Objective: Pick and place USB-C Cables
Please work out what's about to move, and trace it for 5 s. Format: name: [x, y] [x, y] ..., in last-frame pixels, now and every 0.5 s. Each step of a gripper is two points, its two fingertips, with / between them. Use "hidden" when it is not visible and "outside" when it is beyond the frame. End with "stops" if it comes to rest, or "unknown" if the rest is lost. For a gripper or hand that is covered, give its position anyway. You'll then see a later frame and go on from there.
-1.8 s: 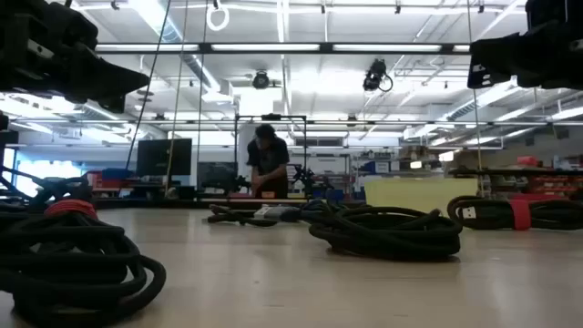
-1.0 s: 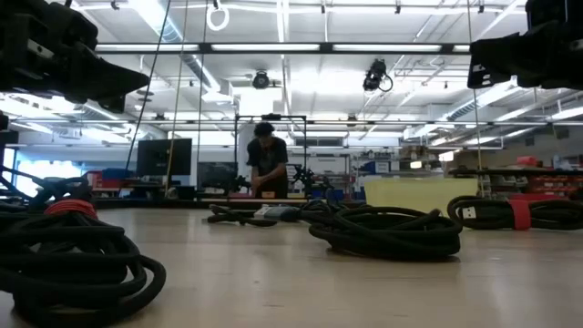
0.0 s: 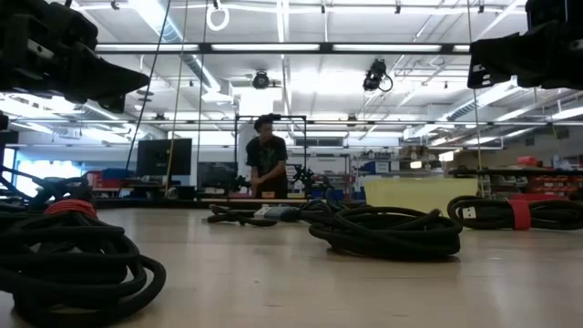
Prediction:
robot's left gripper: [147, 82]/[146, 81] [148, 75]/[146, 75] [146, 24]/[144, 22] outside outside outside outside outside outside outside outside
robot's right gripper: [473, 50]/[469, 51] [473, 50]/[469, 51] [473, 40]/[469, 41] outside outside outside outside outside [435, 51]/[439, 67] [488, 125]/[484, 137] [531, 181]/[517, 180]

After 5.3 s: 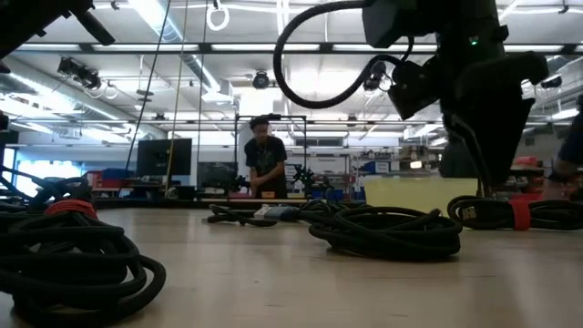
black coiled cable with red strap: [519, 213] [524, 214] [510, 188] [446, 122] [382, 56] [393, 74] [405, 97] [405, 120] [424, 152] [429, 171] [425, 177]
robot's right gripper: [502, 184]/[493, 183] [514, 214]/[504, 208] [534, 238]/[527, 233] [448, 168]/[448, 169] [363, 55]/[364, 56] [373, 72]/[374, 73] [382, 94]/[382, 96] [391, 123]/[390, 124] [413, 159]/[412, 159] [418, 178]/[417, 178] [397, 178]/[396, 179]

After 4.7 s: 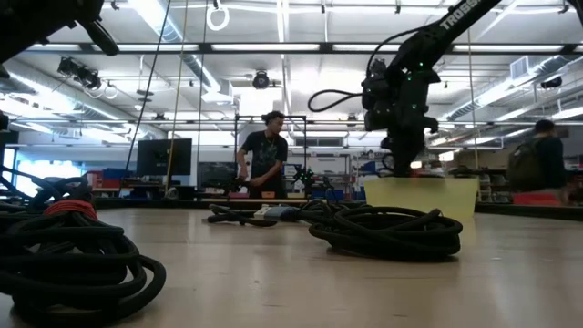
black coiled cable with red strap: [424, 173] [425, 179] [425, 194] [426, 203] stops
robot's right gripper: [396, 177]/[395, 178] [402, 184]/[401, 185] [412, 198]/[411, 199] [401, 186]/[396, 187] [354, 94]/[353, 98] [346, 36]/[344, 48] [334, 140]/[343, 148] [353, 166]/[367, 173] [362, 185]/[376, 191] [368, 210]/[384, 216] [374, 220]/[385, 223]

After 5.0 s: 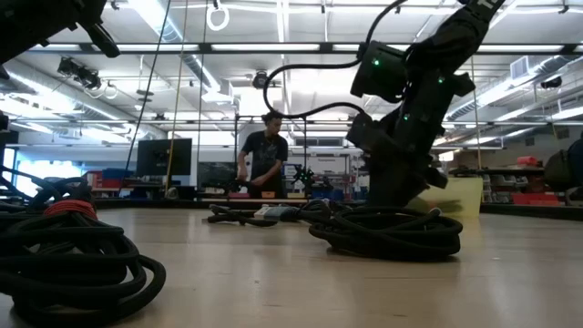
thin black looped cable: [353, 211] [330, 121] [367, 109] [405, 145] [426, 182] [435, 194] [441, 198] stops
robot's left gripper: outside outside outside outside outside outside outside [182, 37]/[182, 35] [255, 40]/[255, 40] [214, 64]/[215, 64] [213, 66]/[214, 66]
robot's right gripper: [374, 220]/[385, 223] [328, 125]/[329, 126] [420, 106]/[420, 106] [436, 139]/[435, 139] [464, 187]/[464, 187] [464, 191]/[461, 191] [427, 158]/[425, 159] [346, 42]/[348, 49] outside/[375, 10] [427, 90]/[428, 95] [440, 175]/[439, 175]

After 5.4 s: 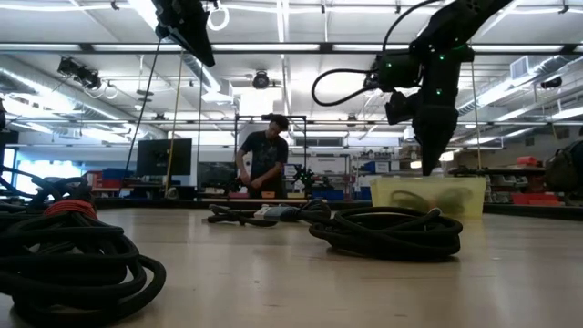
black coiled cable with red strap: [426, 203] [426, 203] [428, 203] [421, 193] [413, 182] [413, 183] [418, 193] [423, 202] stops
thin black looped cable: [442, 199] [442, 199] [444, 199] [439, 190] [434, 182] [434, 184] [438, 194] [442, 203] stops
translucent yellow plastic bin: [427, 198] [427, 198] [430, 198] [423, 185] [416, 172] [416, 173] [421, 182] [426, 192] stops
robot's left gripper: [213, 66]/[214, 66] [213, 66]/[214, 66] [213, 66]/[214, 66] [213, 66]/[214, 66] [213, 66]/[214, 66] [213, 66]/[214, 66] [213, 66]/[214, 66] [213, 66]/[214, 66] [212, 66]/[213, 65] [213, 118]/[207, 113] [233, 200]/[212, 207]
robot's right gripper: [426, 174]/[425, 175] [425, 175]/[425, 177] [437, 191]/[437, 192] [412, 172]/[412, 172] [423, 150]/[423, 150] [458, 171]/[458, 171] [454, 173]/[453, 173] [446, 174]/[440, 178] [351, 46]/[349, 56] outside outside

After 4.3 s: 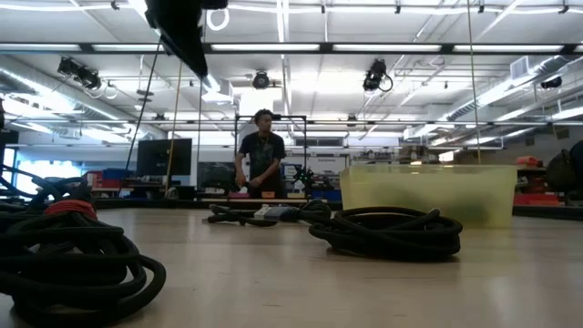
small black bundled cable: [240, 217] [240, 217] [240, 217] [234, 217] [211, 217] [214, 207] [243, 157] [343, 121] [420, 104] [411, 153] [405, 171]
robot's left gripper: [207, 79]/[206, 73] [216, 178]/[196, 183] [254, 200]/[236, 207] [245, 205]/[224, 208] [221, 226]/[198, 229] [216, 228]/[209, 230] [281, 120]/[280, 119] [394, 51]/[394, 49] [431, 112]/[432, 111] [418, 163]/[419, 162] [408, 182]/[409, 182]

